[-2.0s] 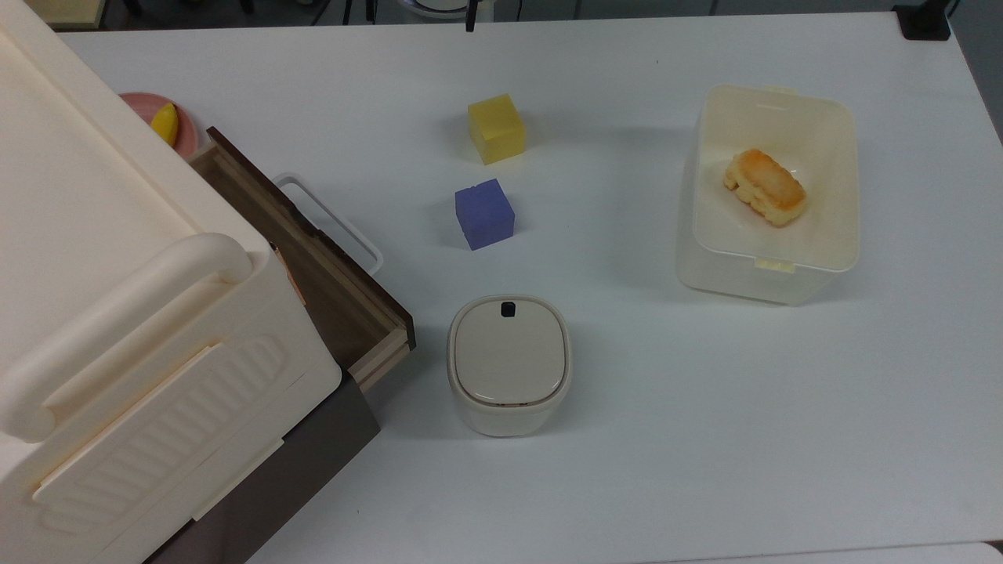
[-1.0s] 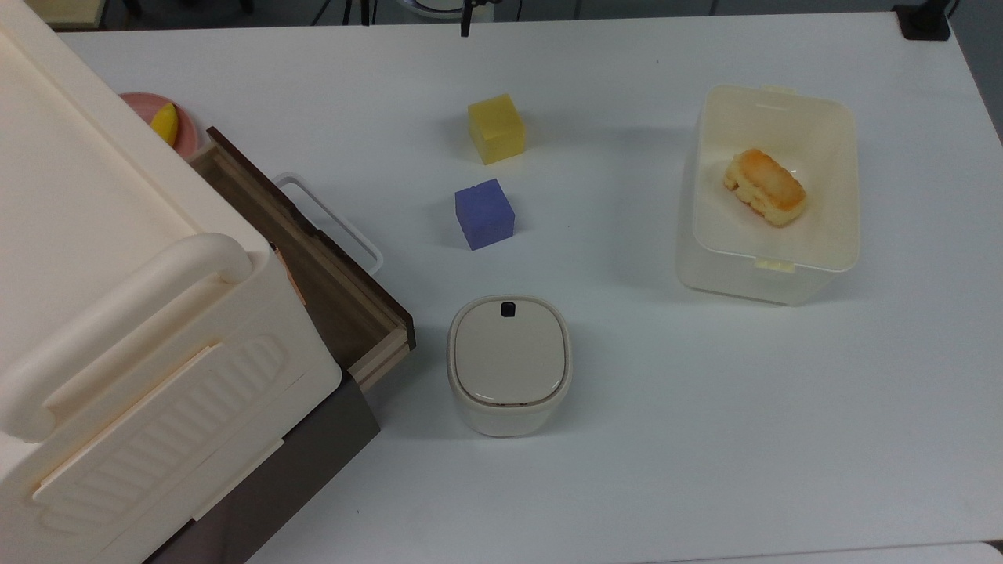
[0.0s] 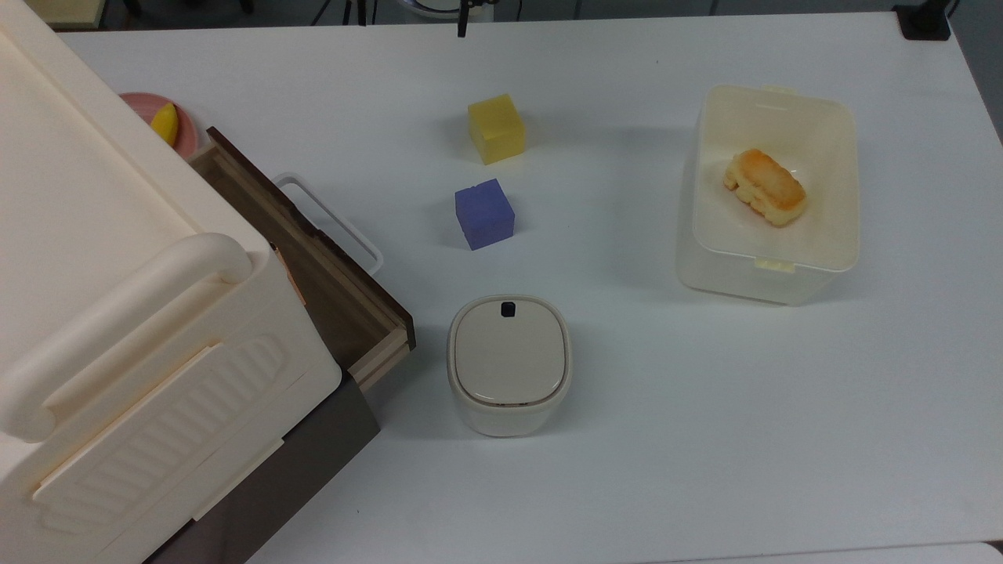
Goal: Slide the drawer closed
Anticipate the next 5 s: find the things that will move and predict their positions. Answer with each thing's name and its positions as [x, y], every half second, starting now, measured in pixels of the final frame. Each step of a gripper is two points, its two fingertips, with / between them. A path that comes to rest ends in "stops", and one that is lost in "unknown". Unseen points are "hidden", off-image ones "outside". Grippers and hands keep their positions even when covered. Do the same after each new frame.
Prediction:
gripper: [368, 19]/[459, 29] [369, 23]/[459, 33] [361, 27]/[451, 34] [343, 54]/[432, 61] [333, 64]/[422, 73] [372, 76]/[393, 77] [377, 94]/[378, 94] [361, 162]/[361, 163] [332, 200]/[332, 201] [334, 201]/[335, 201] [340, 201]/[340, 202]

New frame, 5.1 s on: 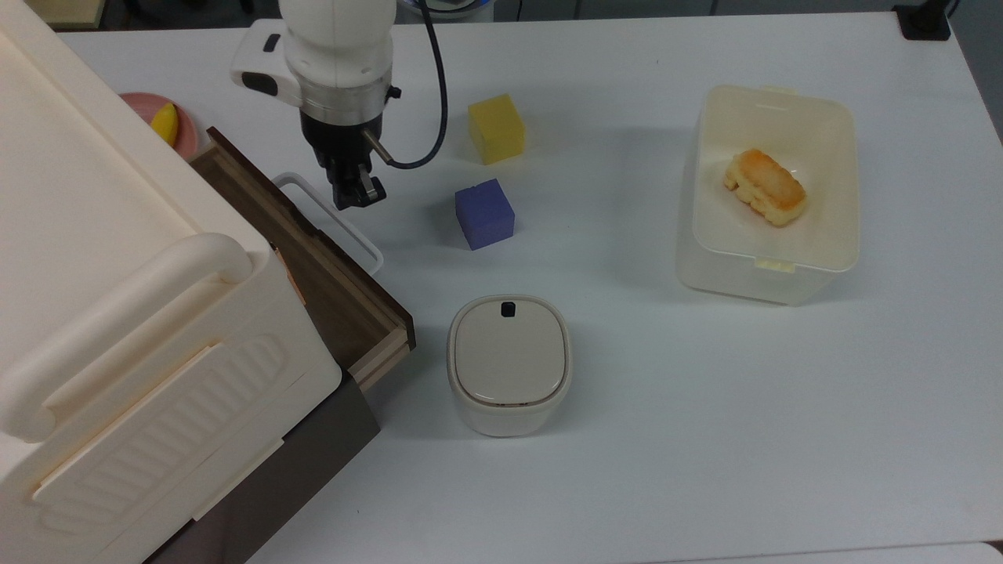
wooden drawer with white handle: [282, 269] [282, 269] [281, 270] [272, 275] [253, 287] [241, 296] [233, 302] [225, 309] [218, 314] stops
gripper: [346, 202]/[347, 202] [357, 202]/[357, 203] [348, 204]/[348, 205] [333, 207]/[334, 207] [307, 209]/[307, 209] [287, 211]/[288, 212] [279, 212]/[279, 212] [268, 209]/[268, 210] [255, 214]/[255, 214] stops

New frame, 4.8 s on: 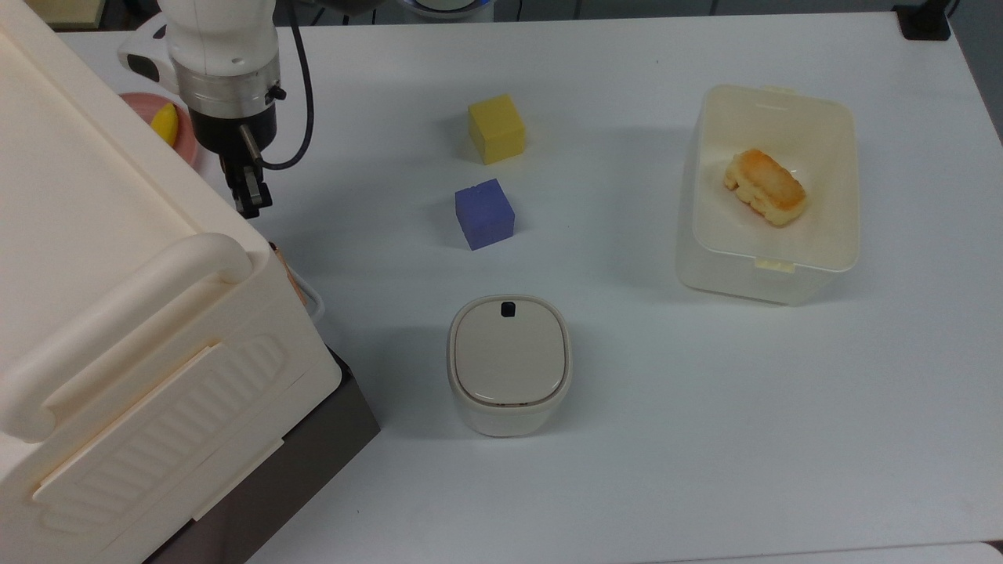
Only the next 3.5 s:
gripper: [251, 213]/[251, 213] [256, 216]/[257, 217] [349, 225]/[350, 226] [379, 188]/[424, 221] [394, 106]/[480, 121] [388, 72]/[472, 68] [387, 71]/[473, 69] [399, 54]/[487, 59]

